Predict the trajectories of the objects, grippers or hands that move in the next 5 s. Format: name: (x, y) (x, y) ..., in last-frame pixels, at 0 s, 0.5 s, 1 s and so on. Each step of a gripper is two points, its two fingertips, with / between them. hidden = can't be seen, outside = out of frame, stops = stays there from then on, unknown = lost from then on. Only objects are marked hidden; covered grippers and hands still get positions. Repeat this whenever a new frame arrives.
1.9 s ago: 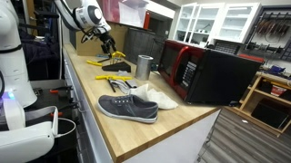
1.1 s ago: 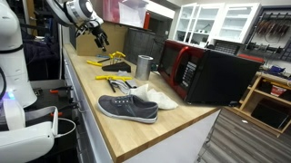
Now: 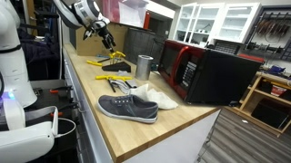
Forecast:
gripper: (113, 52)/(114, 46) (113, 51)/(113, 48) (112, 50)/(112, 50) (112, 51)/(112, 51) (111, 51)/(111, 51) (111, 51)/(111, 51) (111, 51)/(112, 51) stops

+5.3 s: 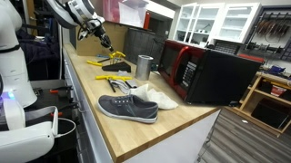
gripper: (112, 50)/(112, 50) (113, 50)/(113, 50) (113, 51)/(113, 51) (113, 52)/(114, 52) (115, 53)/(116, 53) (116, 53)/(116, 52) (116, 47)/(117, 43) (123, 41)/(124, 38) (128, 44)/(128, 44) (127, 49)/(127, 49) (126, 53)/(126, 53)

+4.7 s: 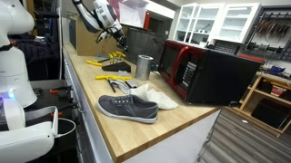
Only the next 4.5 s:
gripper: (127, 51)/(127, 51) (126, 54)/(126, 54) (124, 53)/(124, 53) (120, 52)/(120, 52) (118, 52)/(118, 52) (117, 52)/(117, 51) (117, 47)/(117, 47) (113, 48)/(113, 48) (104, 48)/(104, 48) (102, 35)/(102, 35)

